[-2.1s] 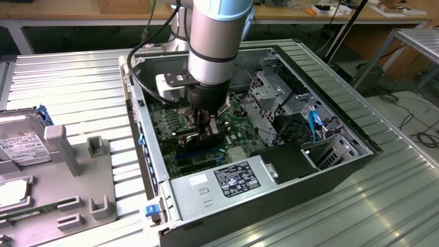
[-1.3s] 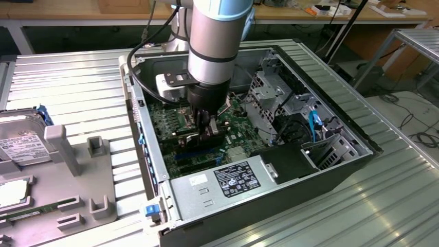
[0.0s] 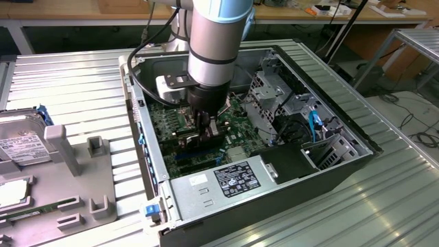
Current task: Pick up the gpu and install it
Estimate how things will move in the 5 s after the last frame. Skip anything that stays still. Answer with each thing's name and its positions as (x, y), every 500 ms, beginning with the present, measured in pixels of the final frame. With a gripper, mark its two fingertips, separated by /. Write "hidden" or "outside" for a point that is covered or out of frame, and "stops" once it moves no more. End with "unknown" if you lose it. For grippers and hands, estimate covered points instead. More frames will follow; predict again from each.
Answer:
gripper: (197, 138)/(199, 143) (197, 138)/(199, 144) (197, 139)/(200, 145) (197, 139)/(200, 145) (197, 140)/(200, 146) (197, 140)/(200, 146) (197, 140)/(200, 146) (197, 140)/(200, 146) (196, 136)/(201, 149) (197, 128)/(202, 141) (198, 124)/(203, 137)

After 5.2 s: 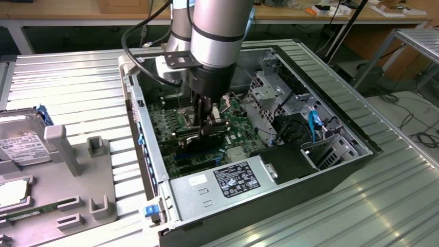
gripper: (198, 124)/(203, 137) (199, 129)/(201, 133) (200, 131)/(200, 131) (200, 130)/(200, 131) (200, 130)/(200, 131) (200, 132)/(200, 132) (196, 135)/(196, 135) (195, 135)/(195, 135) stops

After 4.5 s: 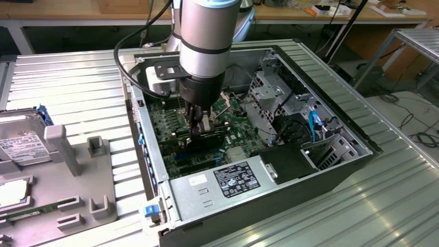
gripper: (193, 136)/(193, 136) (193, 136)/(193, 136) (193, 136)/(193, 137) (193, 137)/(193, 137) (192, 137)/(192, 138) (192, 137)/(192, 137) (189, 131)/(189, 131) (177, 131)/(177, 132) (167, 132)/(167, 132) (160, 128)/(161, 128) (158, 124)/(158, 124)

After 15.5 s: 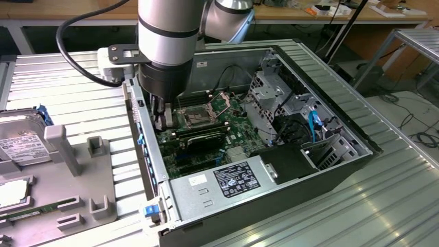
gripper: (159, 130)/(159, 130) (158, 131)/(158, 131) (157, 130)/(157, 130) (157, 130)/(157, 130) (157, 130)/(157, 131) (157, 131)/(157, 132) (157, 131)/(157, 132) (158, 131)/(158, 131) (163, 130)/(164, 130) (174, 127)/(174, 127) (184, 125)/(184, 125)

